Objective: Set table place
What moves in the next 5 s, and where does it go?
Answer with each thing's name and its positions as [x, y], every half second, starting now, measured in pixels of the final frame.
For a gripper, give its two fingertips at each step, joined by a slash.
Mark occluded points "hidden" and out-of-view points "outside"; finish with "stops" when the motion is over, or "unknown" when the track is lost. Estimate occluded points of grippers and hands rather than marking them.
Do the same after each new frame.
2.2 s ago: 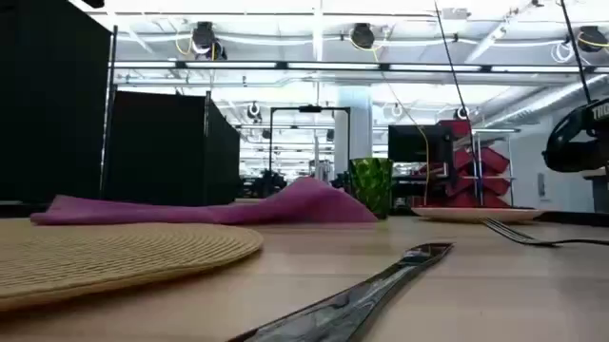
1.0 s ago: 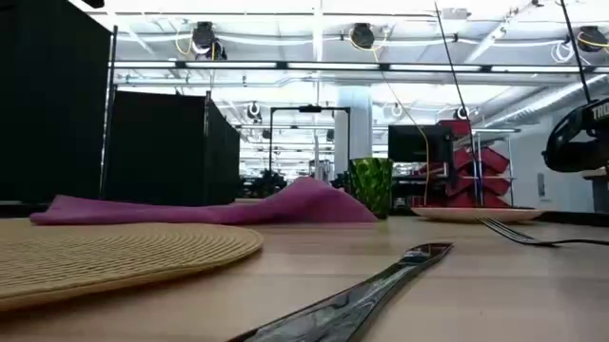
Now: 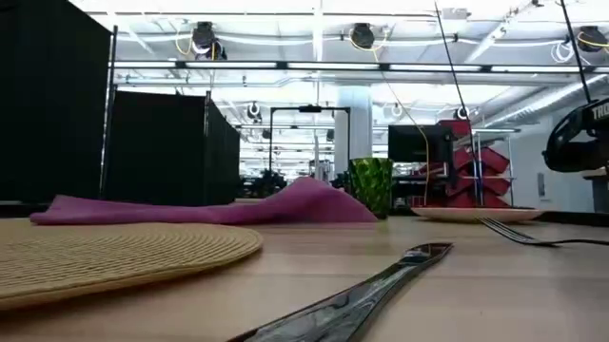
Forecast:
left gripper: outside outside outside outside outside outside outside outside [225, 103]/[239, 95] [248, 118]/[259, 107] [235, 134]/[242, 119]
right gripper: outside outside outside outside outside outside outside outside [392, 103]/[383, 90] [407, 112]/[395, 101] [408, 109]/[397, 97]

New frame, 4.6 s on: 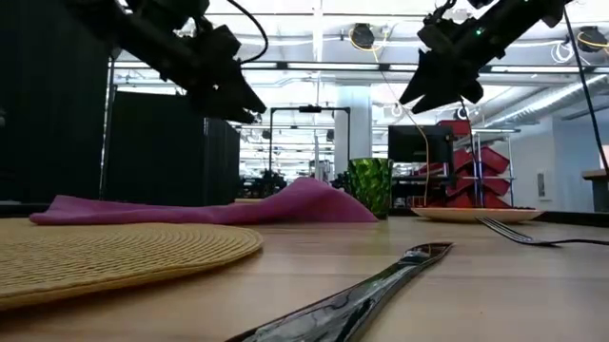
round woven placemat: [105, 258] [105, 258] [105, 258] [105, 258] [105, 258] [105, 258] [108, 259] [113, 260] [131, 267] [171, 276] [195, 277]
purple cloth napkin: [228, 208] [228, 208] [228, 208] [228, 208] [228, 208] [228, 208] [228, 208] [229, 208] [232, 209] [239, 209] [243, 209]
left gripper: [254, 122]/[265, 110] [228, 138]/[234, 122] [296, 131]/[309, 108] [279, 144]/[292, 122] [204, 169]/[213, 154] [129, 195]/[134, 187] [93, 223]/[100, 218] [116, 237]/[124, 232] [178, 234]/[183, 229] [252, 234]/[257, 230] [292, 229]/[298, 225]
right gripper: [412, 112]/[400, 102] [407, 107]/[396, 95] [435, 74]/[424, 59] [452, 55]/[442, 38] [461, 45]/[453, 26] [470, 35]/[465, 15] [474, 31]/[469, 10] stops

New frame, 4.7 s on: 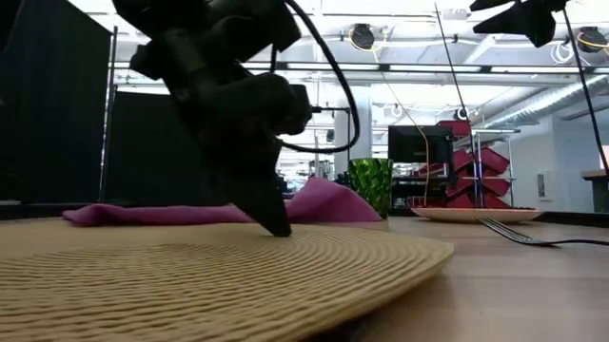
round woven placemat: [190, 278] [198, 276] [206, 273] [211, 272] [211, 272] [211, 272] [211, 272] [198, 257] [184, 241] [174, 237] [174, 237]
purple cloth napkin: [243, 209] [244, 209] [245, 208] [245, 208] [245, 208] [245, 208] [245, 208] [234, 205] [223, 202] stops
left gripper: [282, 237]/[288, 233] [299, 223]/[304, 220] [316, 210]/[321, 206] [307, 121]/[313, 113] outside [152, 181]/[162, 175] [213, 247]/[225, 241] [208, 253]/[219, 250] [213, 241]/[223, 239] [208, 220]/[215, 217] [215, 219]/[223, 216]
right gripper: [474, 30]/[470, 9] [474, 30]/[470, 9] [474, 30]/[470, 9] [474, 30]/[470, 9] [469, 29]/[471, 4] [465, 27]/[467, 19] [462, 33]/[472, 6] [458, 54]/[469, 14] [451, 108]/[449, 95] [442, 151]/[435, 143] [441, 191]/[434, 183]

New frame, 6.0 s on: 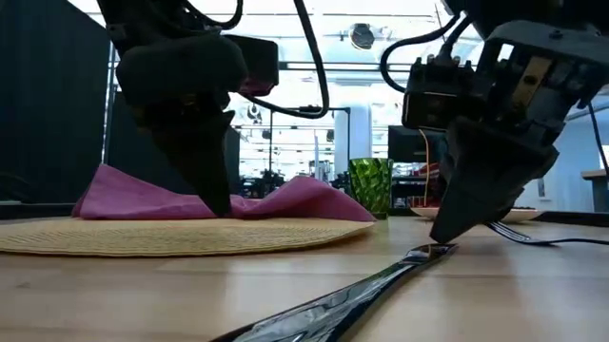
round woven placemat: [174, 237] [174, 237] [174, 237] [174, 237] [174, 237] [193, 245] [226, 258] [258, 272] [270, 275] [276, 275] [276, 275]
purple cloth napkin: [219, 200] [219, 200] [219, 200] [219, 200] [219, 200] [226, 202] [237, 206] [249, 209] stops
metal table knife: [341, 302] [338, 302] [417, 294] [516, 272] [556, 263] [561, 264] [570, 265] [579, 267] [588, 265] [595, 263] [595, 263]
metal fork: [546, 238] [543, 237] [546, 237] [584, 232] [599, 230] stops
left gripper: [222, 217]/[228, 213] [226, 216]/[234, 212] [224, 215]/[231, 211] [225, 215]/[233, 211] [248, 206]/[256, 202] [301, 213]/[309, 208] [363, 234]/[372, 227] [425, 254]/[435, 246] [426, 176]/[434, 168] [415, 86]/[421, 79] [420, 104]/[427, 90]
right gripper: [441, 243]/[431, 237] [442, 248]/[433, 240] [480, 246]/[471, 240] [568, 224]/[559, 217] outside outside outside outside outside outside outside

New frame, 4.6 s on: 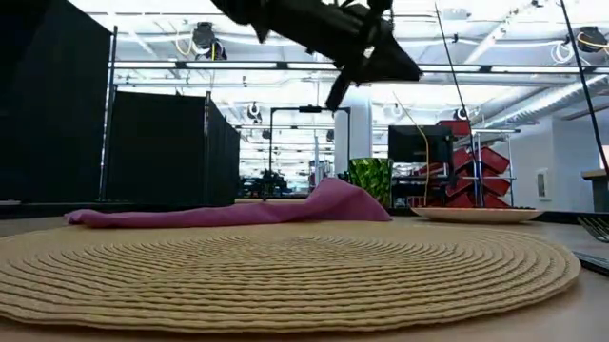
white plate with red pattern: [477, 214] [477, 214] [477, 214] [477, 214] [477, 214] [477, 214] [477, 214] [477, 214] [464, 215] [444, 217] [433, 218]
left gripper: [417, 79]/[422, 72] [421, 110]/[428, 95] [429, 58]/[434, 49] [388, 35]/[394, 27] [360, 25]/[367, 18] [356, 29]/[362, 23] [356, 28]/[362, 21] [356, 25]/[362, 17] [358, 24]/[364, 15] [351, 39]/[356, 32] [344, 78]/[349, 72]
right gripper: outside outside [513, 42]/[509, 37] [468, 85]/[464, 82] [454, 135]/[450, 132] [475, 179]/[472, 176] [481, 198]/[478, 195] [484, 208]/[480, 206] [477, 209]/[472, 208] [461, 210]/[455, 209] [454, 188]/[448, 187]

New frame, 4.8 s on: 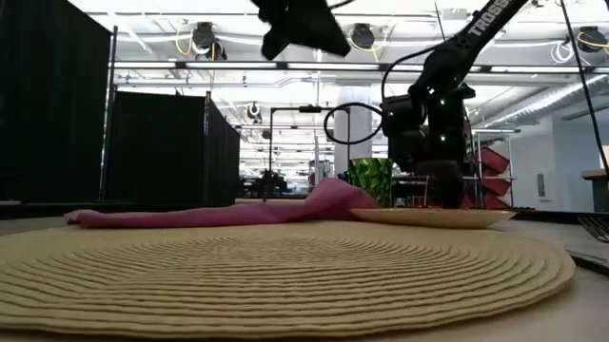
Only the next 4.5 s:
white plate with red pattern: [433, 218] [432, 218] [432, 218] [432, 218] [432, 218] [442, 218] [454, 218] stops
left gripper: [344, 55]/[349, 48] [344, 113]/[349, 107] [357, 154]/[363, 149] [354, 186]/[360, 180] [344, 198]/[355, 188] [351, 203]/[364, 192] [363, 208]/[376, 195] [360, 217]/[376, 206] [366, 219]/[381, 207] [367, 217]/[376, 208]
right gripper: [453, 210]/[447, 209] [455, 156]/[450, 153] [464, 95]/[460, 91] [469, 82]/[465, 78] stops

